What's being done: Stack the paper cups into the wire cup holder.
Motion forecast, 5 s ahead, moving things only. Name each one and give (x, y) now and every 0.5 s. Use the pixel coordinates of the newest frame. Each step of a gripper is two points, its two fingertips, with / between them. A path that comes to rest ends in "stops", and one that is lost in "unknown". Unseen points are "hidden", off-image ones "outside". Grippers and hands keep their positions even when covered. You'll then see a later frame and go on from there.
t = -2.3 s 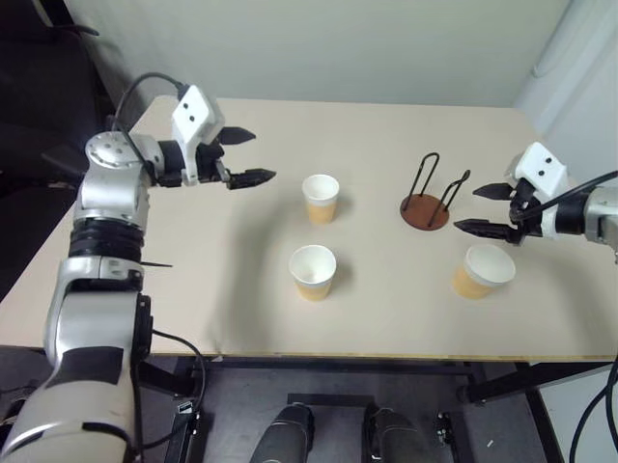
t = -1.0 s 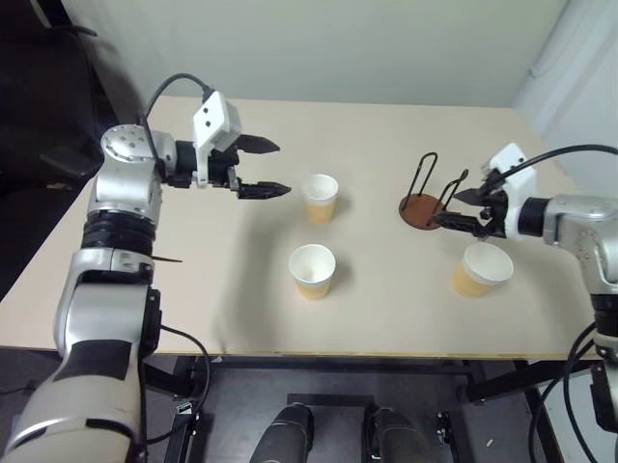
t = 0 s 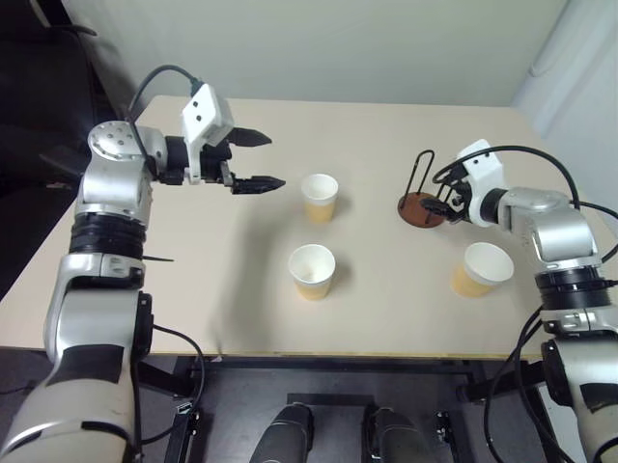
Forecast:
wire cup holder with wooden base: (428, 196) (422, 192) (417, 191) (410, 197) (394, 210) (383, 218) stops
left gripper: (272, 142)/(286, 182) (269, 138)/(283, 179) (267, 137)/(282, 178) (266, 138)/(281, 179) (263, 137)/(278, 179) (261, 137)/(275, 178) (260, 137)/(274, 178) (266, 142)/(280, 183) (267, 148)/(278, 190) (278, 152)/(283, 195) (289, 147)/(286, 190)
right gripper: (439, 179)/(419, 202) (425, 179)/(405, 201) (415, 188)/(406, 204) (411, 196)/(407, 204) (399, 206)/(395, 212) (389, 215)/(385, 221) (402, 214)/(388, 230) (423, 208)/(399, 233) (432, 188)/(410, 222) (432, 165)/(413, 210) (439, 157)/(422, 205)

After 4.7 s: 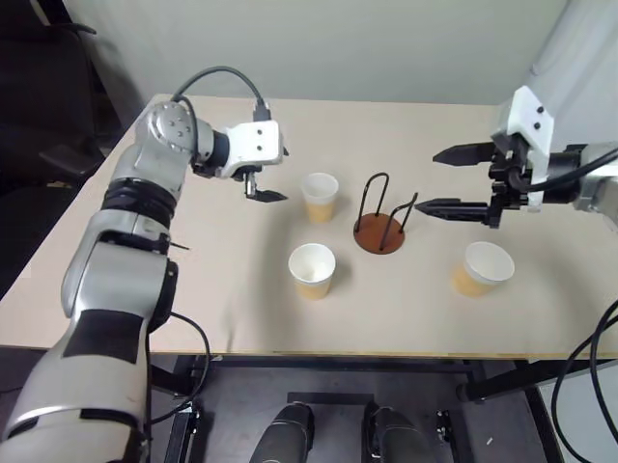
white and tan paper cup: (320, 198) (320, 198) (320, 198) (320, 198) (320, 198) (320, 198) (320, 198) (320, 198) (311, 193) (313, 157) (376, 135)
left gripper: (289, 154)/(289, 198) (292, 150)/(289, 194) (301, 160)/(296, 204) (313, 170)/(308, 213) (310, 148)/(304, 192) (316, 160)/(309, 205) (319, 169)/(314, 213) (323, 180)/(318, 222) (316, 193)/(313, 207) (318, 164)/(314, 179) (379, 141)/(376, 157)
right gripper: (432, 159)/(413, 206) (440, 158)/(423, 205) (443, 159)/(426, 205) (440, 163)/(424, 210) (442, 164)/(426, 210) (441, 165)/(425, 211) (442, 165)/(425, 211) (442, 165)/(425, 211) (441, 171)/(425, 215) (449, 175)/(435, 219) (463, 182)/(448, 226)

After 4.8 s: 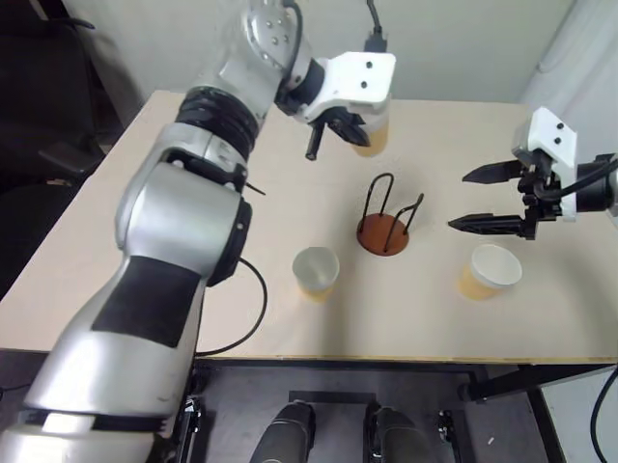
white and tan paper cup: (370, 123) (386, 152) (393, 170) (392, 188) (387, 211) (386, 212) (385, 212) (380, 213) stops
white and tan paper cup: (489, 269) (489, 269) (489, 269) (489, 269) (489, 269) (489, 269) (486, 268) (481, 265) (481, 266) (487, 271) (486, 229)
left gripper: (373, 130)/(370, 147) (387, 157)/(384, 173) (394, 174)/(391, 190) (393, 185)/(389, 202) (391, 185)/(379, 210) (383, 167)/(364, 205) (380, 151)/(364, 200) (363, 177)/(348, 226) (350, 190)/(336, 239) (327, 181)/(317, 228) (301, 171)/(296, 215)
right gripper: (462, 179)/(447, 224) (464, 186)/(451, 230) (465, 190)/(451, 233) (467, 190)/(452, 234) (467, 191)/(453, 235) (469, 190)/(454, 233) (473, 209)/(461, 253) (484, 236)/(475, 280) (485, 255)/(481, 299) (490, 270)/(485, 296) (492, 239)/(486, 249)

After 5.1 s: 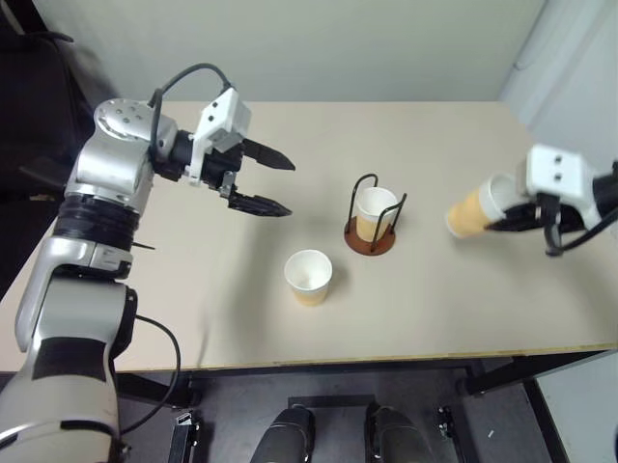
white and tan paper cup: (376, 214) (376, 214) (376, 214) (382, 216) stops
white and tan paper cup: (484, 206) (429, 156) (391, 175) (394, 183) (398, 189) (390, 209) stops
left gripper: (295, 169)/(293, 213) (296, 178)/(293, 221) (294, 174)/(289, 218) (294, 175)/(289, 219) (294, 176)/(289, 219) (295, 176)/(290, 219) (291, 201)/(283, 243) (291, 205)/(280, 249) (291, 213)/(279, 254) (294, 227)/(284, 267) (298, 234)/(288, 274)
right gripper: (491, 219)/(484, 228) (435, 171)/(427, 179) (400, 187)/(393, 195) (405, 191)/(399, 200) (408, 201)/(404, 209) (375, 192)/(382, 219) (412, 196)/(415, 225) (431, 205)/(432, 234) (448, 212)/(450, 241) (456, 212)/(460, 240) (457, 212)/(461, 240)

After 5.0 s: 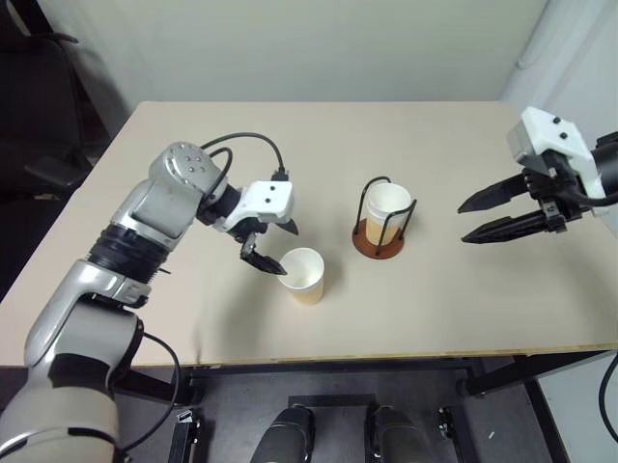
white and tan paper cup: (302, 275) (297, 279) (294, 275) (291, 271) (288, 270) (286, 272) (287, 274) (287, 275) (284, 276) (279, 271) (274, 232)
left gripper: (298, 234)/(288, 274) (295, 251)/(292, 261) (294, 247)/(291, 256) (293, 243)/(289, 250) (292, 237)/(287, 251) (292, 243)/(290, 249) (293, 247)/(291, 251) (297, 240)/(286, 265) (296, 242)/(283, 271) (293, 246)/(287, 260) (288, 211)/(286, 217)
right gripper: (457, 212)/(461, 240) (456, 214)/(459, 242) (456, 213)/(458, 241) (456, 212)/(458, 240) (455, 211)/(457, 240) (452, 213)/(454, 241) (442, 198)/(445, 227) (440, 195)/(444, 225) (436, 189)/(443, 220) (437, 188)/(443, 220) (441, 178)/(446, 209)

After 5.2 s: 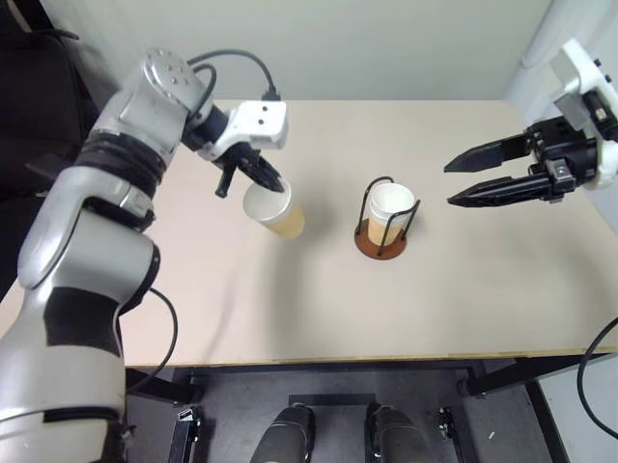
white and tan paper cup: (273, 207) (315, 155) (348, 150) (375, 156) (389, 163) (391, 170) (389, 179) (392, 187) (393, 190) (396, 187) (400, 180)
left gripper: (286, 186)/(284, 192) (324, 130)/(323, 136) (358, 127)/(356, 133) (386, 132)/(384, 139) (400, 139)/(398, 145) (403, 147)/(401, 153) (399, 156)/(397, 163) (399, 160)/(395, 176) (404, 148)/(398, 180) (413, 132)/(405, 174) (417, 125)/(410, 166)
right gripper: (443, 171)/(447, 201) (445, 169)/(448, 200) (451, 172)/(453, 202) (457, 175)/(458, 205) (459, 179)/(461, 209) (461, 179)/(462, 210) (459, 183)/(460, 213) (461, 186)/(462, 217) (463, 190)/(464, 220) (465, 191)/(466, 221) (468, 192)/(469, 222)

